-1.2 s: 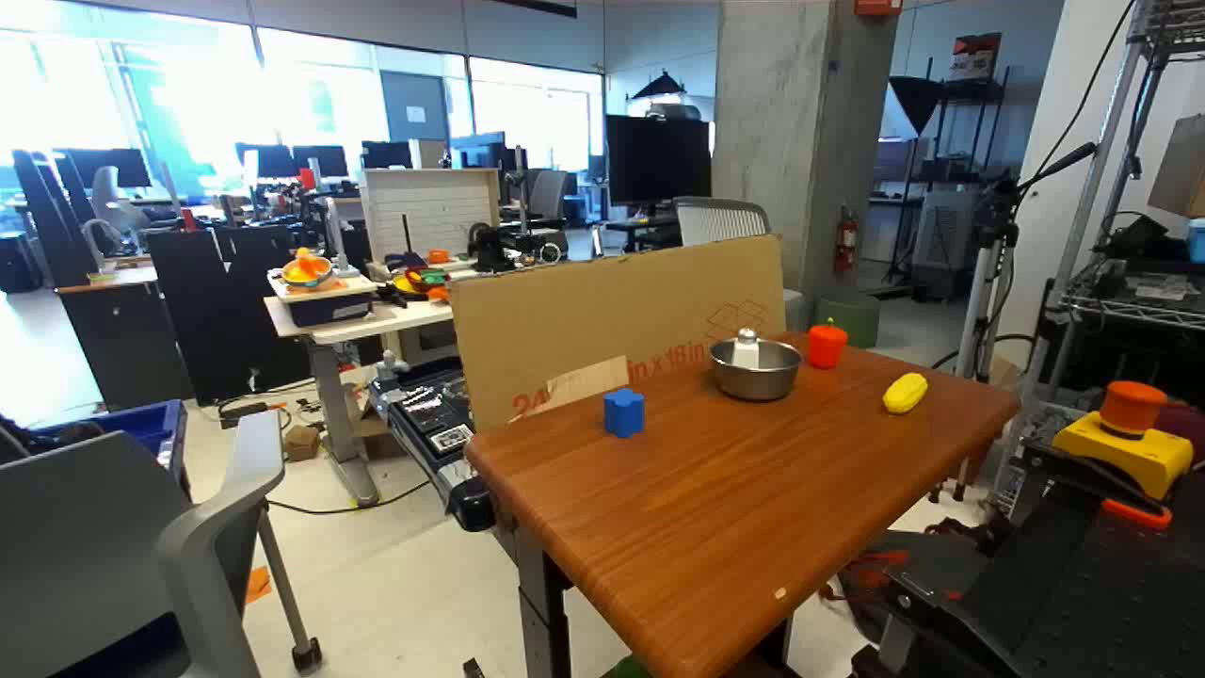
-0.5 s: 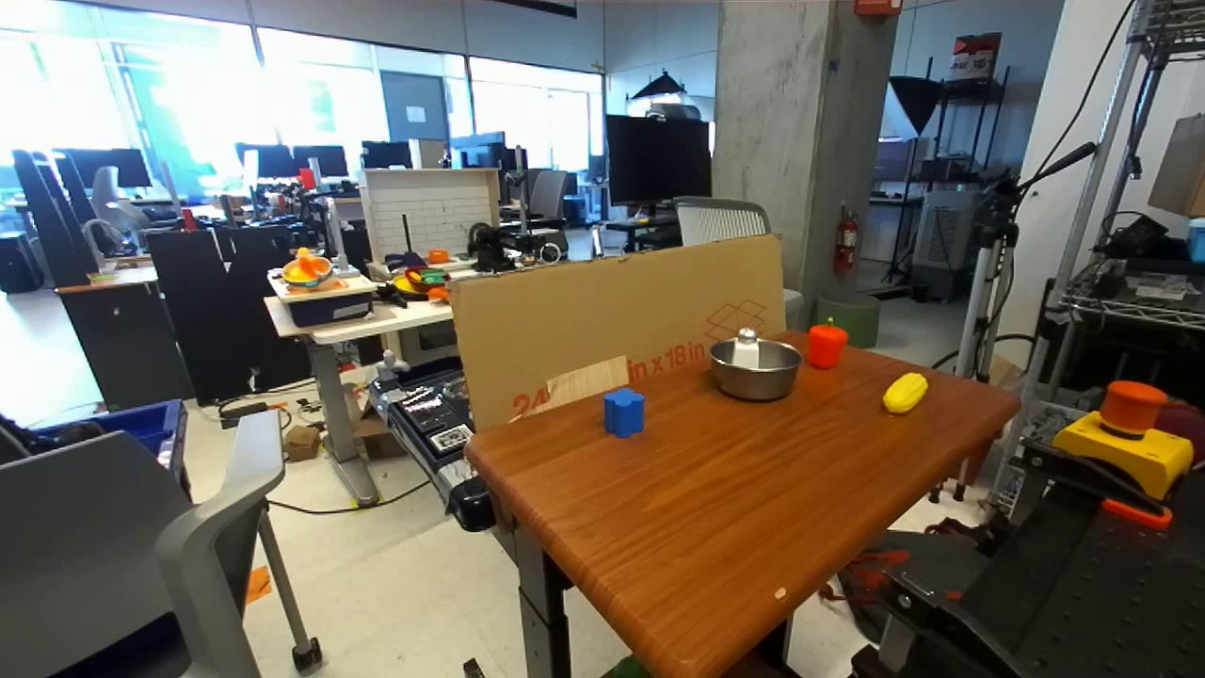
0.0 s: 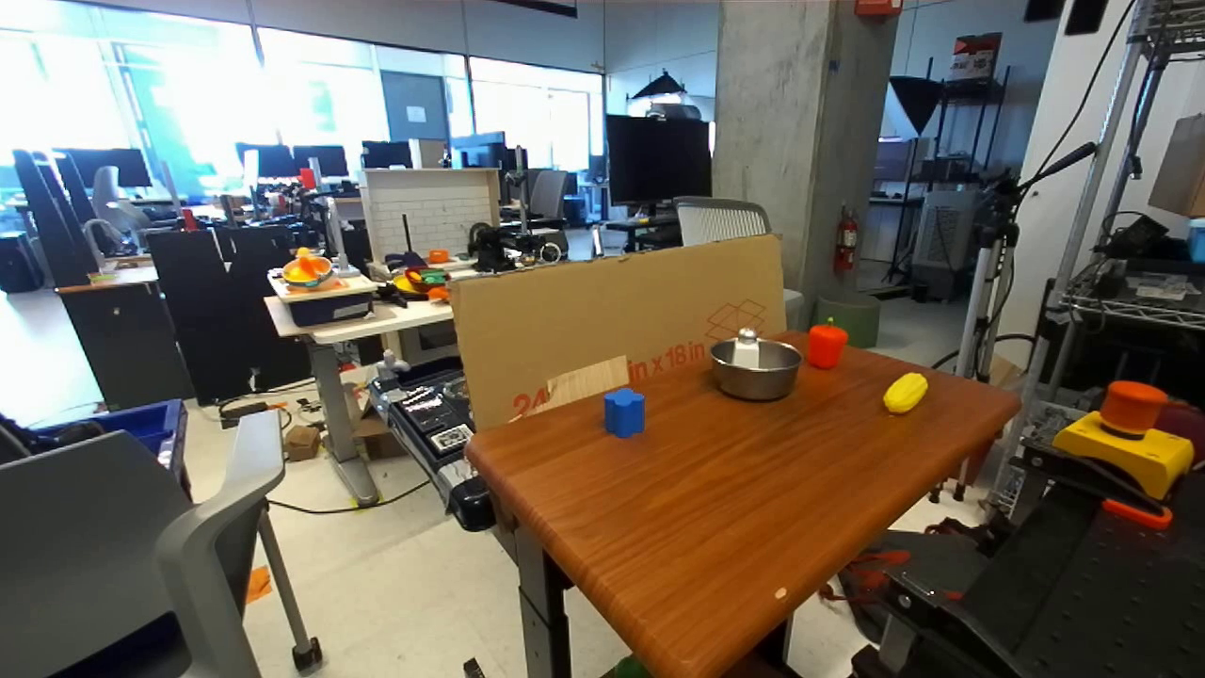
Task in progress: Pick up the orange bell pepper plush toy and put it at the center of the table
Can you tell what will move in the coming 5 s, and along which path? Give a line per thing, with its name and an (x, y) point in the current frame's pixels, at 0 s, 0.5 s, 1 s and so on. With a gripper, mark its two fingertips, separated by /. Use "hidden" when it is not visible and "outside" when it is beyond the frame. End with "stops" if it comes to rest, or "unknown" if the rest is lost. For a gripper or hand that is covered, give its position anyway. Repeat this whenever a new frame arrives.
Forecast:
orange bell pepper plush toy: (827, 345) (827, 345) (827, 345) (827, 345) (827, 345) (827, 345) (827, 345) (806, 310) (778, 263) (772, 294) (785, 357)
gripper: (1082, 34)/(1046, 23) (954, 146)/(910, 152) (914, 187)/(870, 197) (885, 240)/(844, 254) (854, 286)/(815, 301) (852, 314)/(814, 331) (842, 330)/(809, 345) (837, 333)/(817, 342) (798, 257)/(778, 264) (772, 266)/(757, 276) (796, 347)/(790, 367)

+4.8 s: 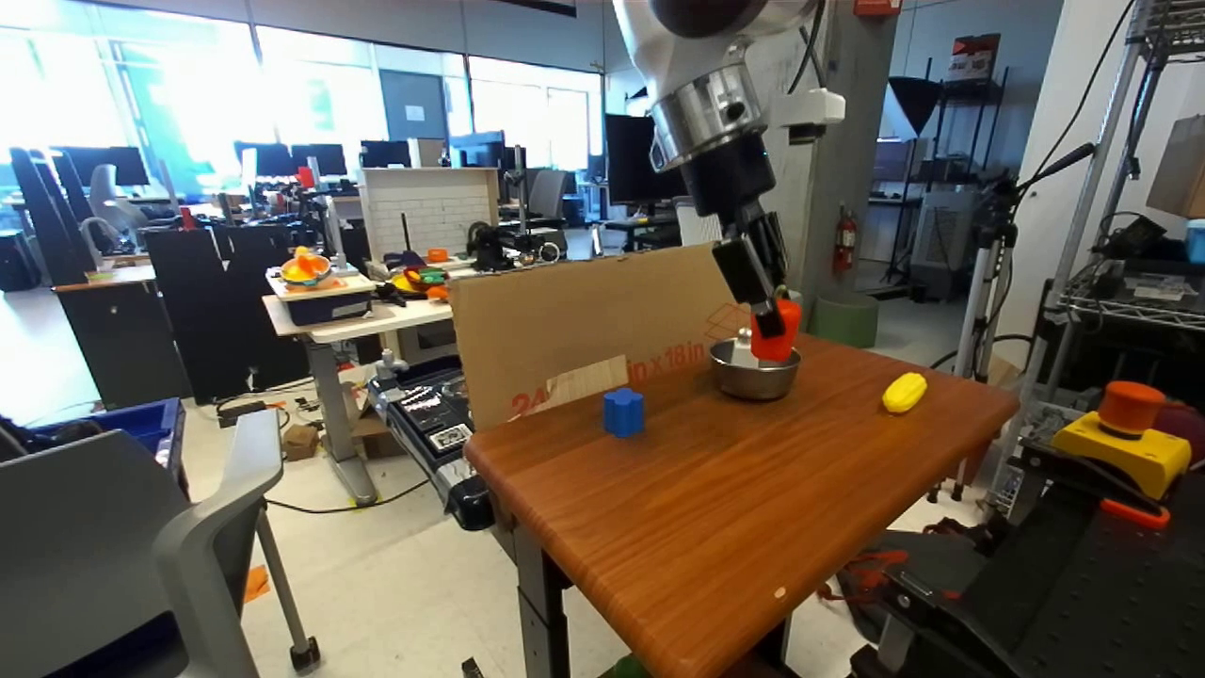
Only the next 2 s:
orange bell pepper plush toy: (774, 330) (799, 396) (787, 433) (766, 429) (759, 428)
gripper: (784, 317)/(775, 333) (809, 380)/(803, 403) (799, 415)/(785, 440) (772, 412)/(752, 438) (793, 377)/(764, 416)

